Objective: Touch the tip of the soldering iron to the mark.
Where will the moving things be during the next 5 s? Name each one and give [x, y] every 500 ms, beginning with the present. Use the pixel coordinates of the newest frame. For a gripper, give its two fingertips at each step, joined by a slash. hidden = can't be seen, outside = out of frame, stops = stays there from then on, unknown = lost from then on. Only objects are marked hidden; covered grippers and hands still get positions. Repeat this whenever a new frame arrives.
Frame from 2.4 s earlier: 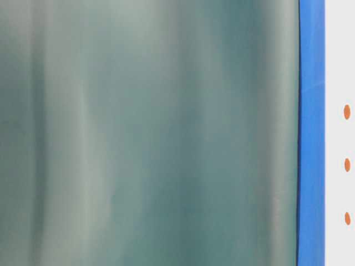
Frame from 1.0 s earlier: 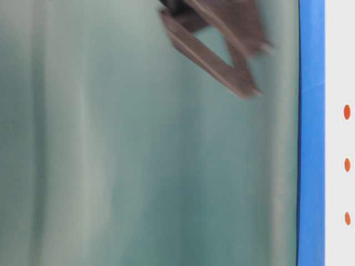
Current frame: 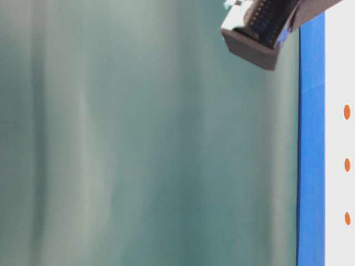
red soldering iron: hidden hidden hidden [308, 177] [296, 171] [258, 160] [240, 151] [252, 141] [259, 129] [262, 126] [263, 126]
black robot gripper: outside outside outside [341, 141]/[326, 150] [322, 137]/[309, 147] [272, 138]/[265, 143] [253, 132]/[247, 136] [262, 120]/[257, 125] [267, 106]/[263, 112] [270, 103]/[265, 109] [271, 103]/[266, 109]

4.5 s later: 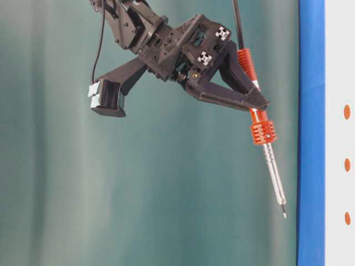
red soldering iron: [262, 126] [263, 126] [265, 126] [266, 126] [309, 127] [318, 129] [318, 129] [318, 129] [299, 128] [222, 128] [228, 104]
black robot gripper: [270, 103]/[265, 109] [271, 103]/[266, 109] [272, 103]/[267, 109] [273, 103]/[268, 109] [315, 105]/[309, 111] [326, 104]/[320, 112] [326, 104]/[320, 112] [326, 104]/[320, 112] [307, 104]/[302, 112] [231, 105]/[226, 111] [236, 81]/[231, 86]

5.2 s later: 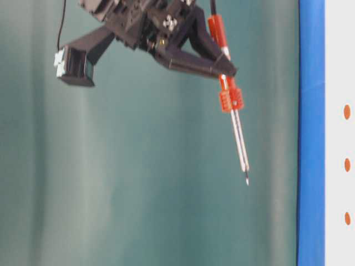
red soldering iron: [230, 93] [237, 65] [237, 65] [242, 65] [273, 67] [303, 72] [318, 74] [318, 74] [318, 74] [317, 74] [266, 76]
black robot gripper: [237, 70]/[233, 75] [245, 40]/[240, 47] [245, 39]/[240, 47] [250, 40]/[245, 47] [279, 42]/[274, 50] [310, 46]/[305, 54] [327, 48]/[322, 57] [327, 48]/[322, 57] [327, 48]/[322, 57] [325, 48]/[320, 57] [274, 51]/[269, 59]

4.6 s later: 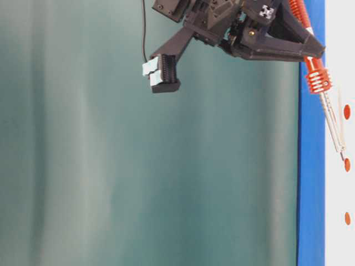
red soldering iron: [317, 74] [247, 77] [243, 71] [240, 21] [240, 10] [272, 14] [305, 18] [312, 18] [318, 19] stops
black robot gripper: [325, 48]/[320, 57] [255, 53]/[250, 59] [249, 47]/[245, 55] [245, 0]/[241, 1] outside outside [311, 0]/[306, 0] [318, 0]/[312, 0] [325, 0]/[319, 0] stops

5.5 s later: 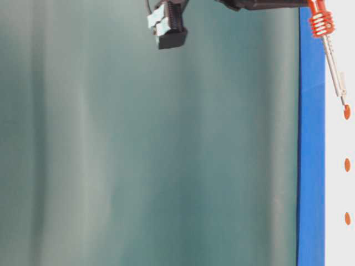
red soldering iron: [320, 19] [290, 14] [260, 9] [230, 4] [277, 6] [297, 81] [317, 157] [349, 180] hidden hidden hidden
black robot gripper: [327, 0]/[322, 0] outside outside outside outside outside [351, 108]/[339, 121] [354, 135]/[354, 145] outside outside outside

